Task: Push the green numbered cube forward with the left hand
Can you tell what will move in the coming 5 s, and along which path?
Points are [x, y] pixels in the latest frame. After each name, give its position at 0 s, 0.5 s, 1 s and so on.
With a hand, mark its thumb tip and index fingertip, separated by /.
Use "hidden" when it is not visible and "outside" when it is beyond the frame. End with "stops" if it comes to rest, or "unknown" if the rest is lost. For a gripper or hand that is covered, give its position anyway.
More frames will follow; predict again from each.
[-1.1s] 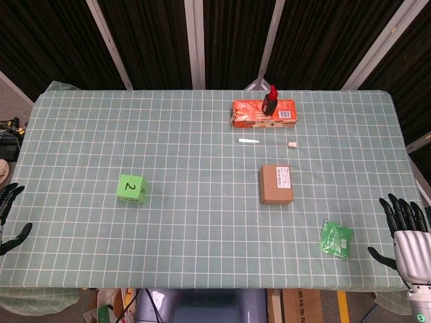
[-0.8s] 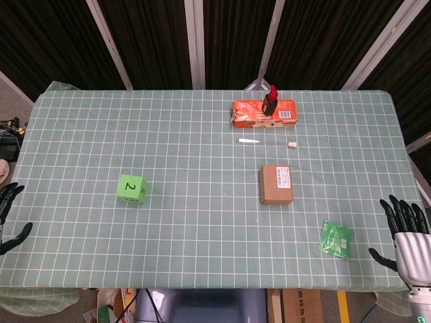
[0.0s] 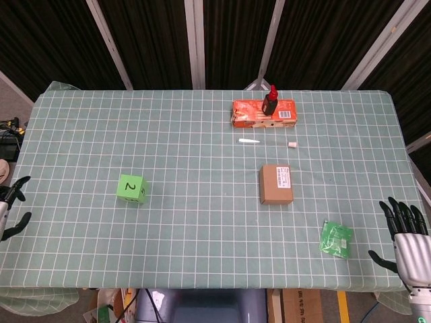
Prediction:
green numbered cube: [133, 189] [133, 189] [133, 189] [133, 189] [136, 191] [144, 192] [152, 189] [155, 183] [152, 175] [150, 170] [153, 168]
left robot hand: [29, 213]/[30, 177] [52, 191]/[63, 167] [90, 199]/[102, 180] [103, 207]/[113, 188] [114, 214]/[123, 195] [127, 223]/[140, 205] [144, 218]/[156, 200] [156, 209]/[167, 190] [154, 196]/[162, 177] [156, 189]/[162, 168] [163, 185]/[167, 162]
right robot hand: [370, 252]/[380, 202] [368, 253]/[377, 203] [369, 250]/[379, 201] [368, 248]/[378, 200] [370, 249]/[379, 200] [373, 249]/[385, 200] [375, 248]/[388, 199] stops

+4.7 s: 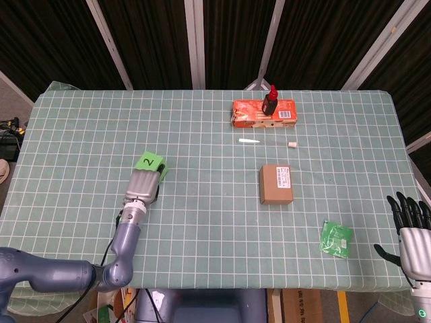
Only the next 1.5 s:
left robot hand: [158, 186]/[164, 165] [166, 184]/[169, 161] [142, 191]/[149, 162] [38, 211]/[30, 180]

